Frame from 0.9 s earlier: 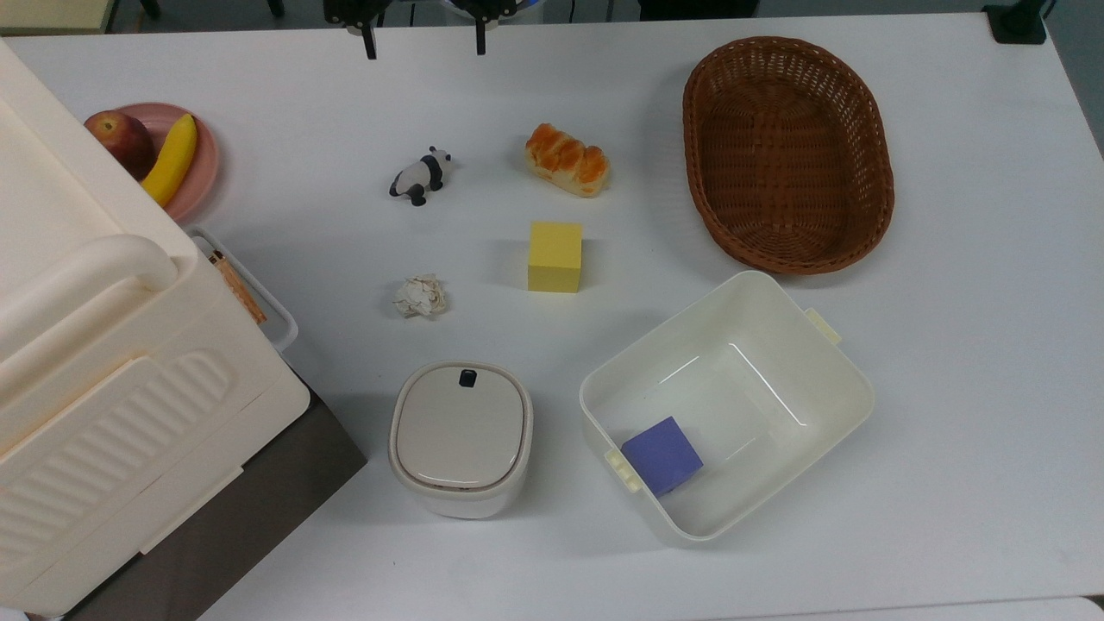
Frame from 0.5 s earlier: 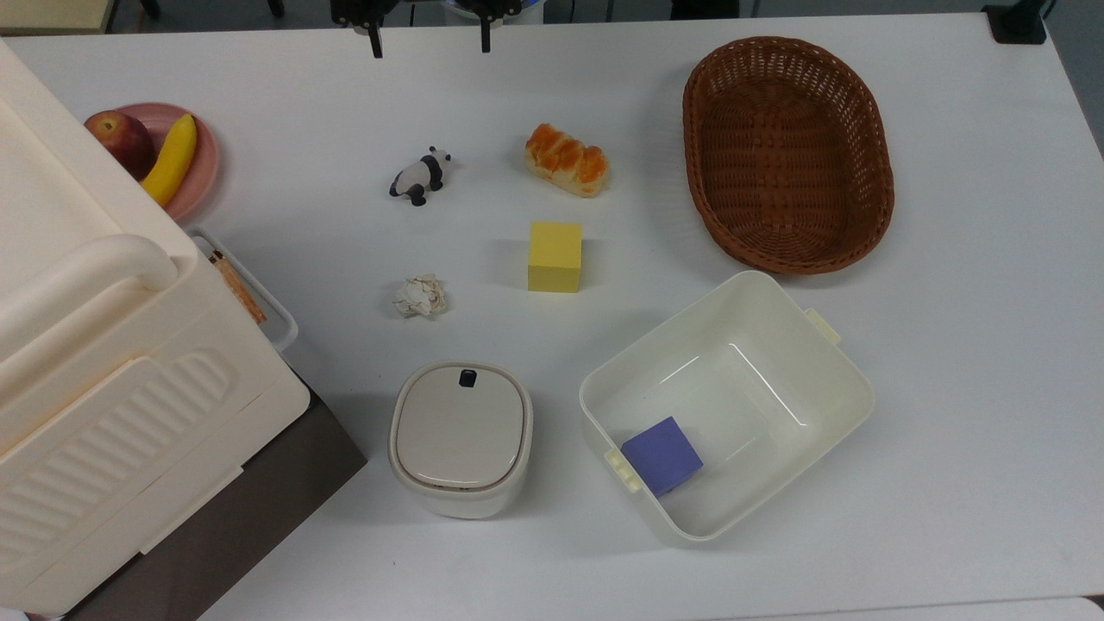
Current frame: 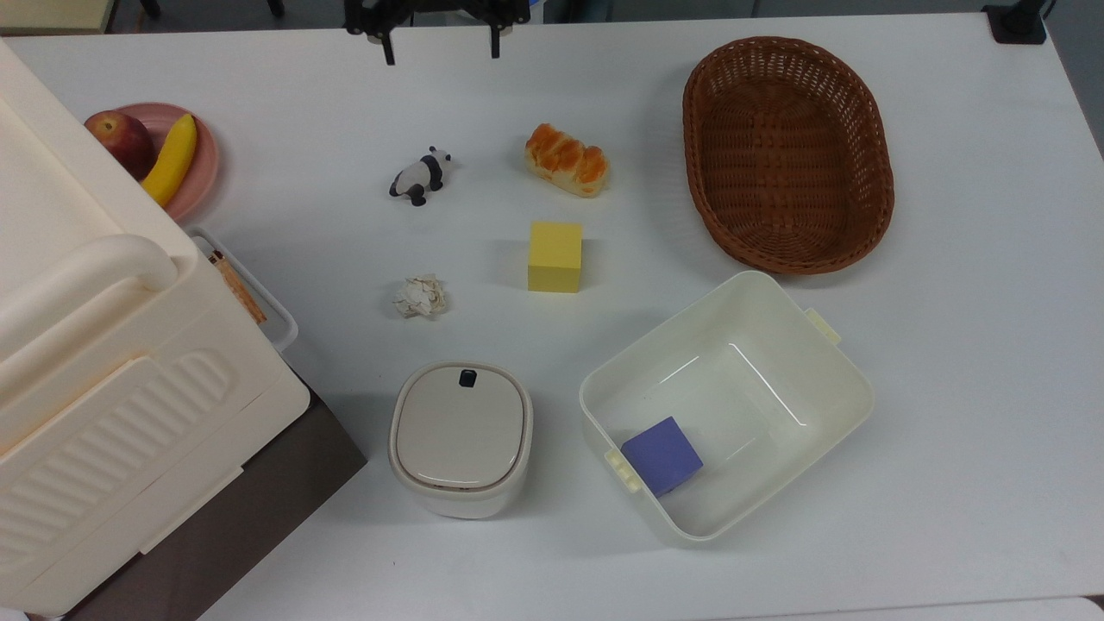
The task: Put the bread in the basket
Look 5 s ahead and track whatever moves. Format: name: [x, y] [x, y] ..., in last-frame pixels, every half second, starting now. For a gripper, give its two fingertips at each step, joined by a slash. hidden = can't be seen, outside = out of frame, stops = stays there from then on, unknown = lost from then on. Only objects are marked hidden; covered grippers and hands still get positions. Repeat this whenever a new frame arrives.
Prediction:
golden bread roll: [568, 160] [568, 160] [568, 160] [568, 160] [568, 161] [568, 166] [586, 172] [696, 117] [725, 122] [749, 124] [754, 124]
gripper: [394, 55]/[488, 50] [463, 102]/[537, 72] [510, 121]/[558, 76] [526, 143]/[569, 97] [531, 162]/[570, 122] [548, 158]/[558, 149] [564, 159]/[570, 156] [677, 105]/[683, 102] [737, 88]/[750, 78] [729, 91]/[773, 61] [598, 99]/[670, 86]

